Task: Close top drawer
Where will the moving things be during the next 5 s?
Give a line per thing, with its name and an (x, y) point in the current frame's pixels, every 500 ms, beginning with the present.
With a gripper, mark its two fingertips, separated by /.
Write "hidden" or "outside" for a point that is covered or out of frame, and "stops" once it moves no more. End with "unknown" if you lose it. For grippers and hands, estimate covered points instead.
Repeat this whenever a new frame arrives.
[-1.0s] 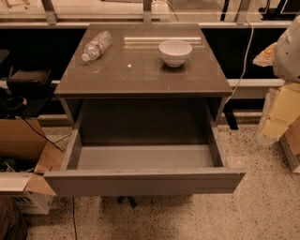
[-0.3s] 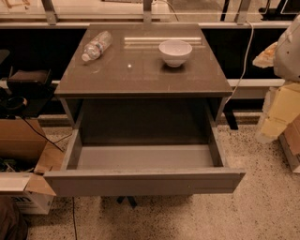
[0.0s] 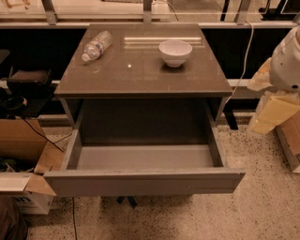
gray drawer: (145, 158) (145, 158) (145, 158) (145, 158) (145, 158) (145, 158) (145, 158) (145, 157) (145, 151) (145, 151) (145, 144)
robot gripper: (252, 131)/(248, 87) (244, 130)/(242, 113) (242, 131)/(240, 126) (236, 148)/(234, 143) (230, 166)/(228, 160) (225, 179)/(223, 173) (221, 183)/(220, 177) (214, 195)/(213, 189) (209, 201)/(207, 195) (208, 193)/(206, 188) (207, 184)/(205, 179)

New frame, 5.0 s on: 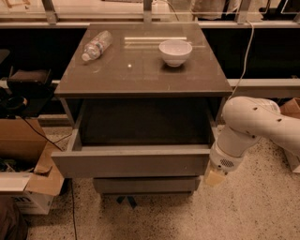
gray drawer: (145, 144) (145, 139) (145, 137) (145, 135) (145, 131) (145, 129) (145, 128) (145, 128) (145, 128) (145, 124) (145, 122)
robot gripper: (207, 184)/(205, 179) (203, 174)/(202, 170) (199, 167)/(198, 162) (196, 161)/(195, 157) (193, 157)/(192, 153) (192, 154)/(191, 150) (193, 154)/(192, 150) (192, 154)/(191, 150) (192, 154)/(191, 150) (190, 151)/(189, 147) (189, 153)/(189, 144)

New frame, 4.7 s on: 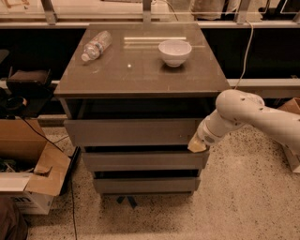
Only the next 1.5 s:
robot gripper: (190, 150)/(189, 146) (188, 155)/(190, 143) (187, 159)/(191, 140) (186, 162)/(191, 137)

